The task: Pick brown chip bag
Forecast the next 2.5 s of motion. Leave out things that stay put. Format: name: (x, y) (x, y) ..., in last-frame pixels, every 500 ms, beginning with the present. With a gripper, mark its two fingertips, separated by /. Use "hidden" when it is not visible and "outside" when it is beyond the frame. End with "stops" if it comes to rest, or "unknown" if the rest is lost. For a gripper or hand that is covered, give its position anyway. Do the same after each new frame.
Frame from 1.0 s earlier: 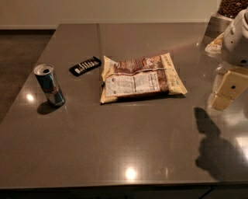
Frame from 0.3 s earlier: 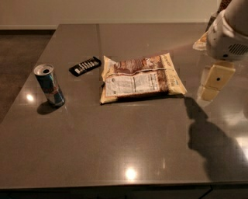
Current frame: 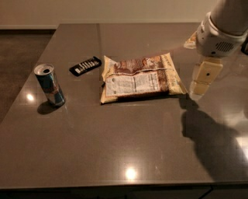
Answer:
brown chip bag: (141, 79) (141, 79) (141, 79) (141, 78) (135, 72) (132, 55)
robot gripper: (194, 98)/(185, 48) (176, 92)/(166, 46) (162, 90)/(150, 51) (157, 89)/(148, 58) (147, 75)/(146, 61) (146, 59)/(144, 46)

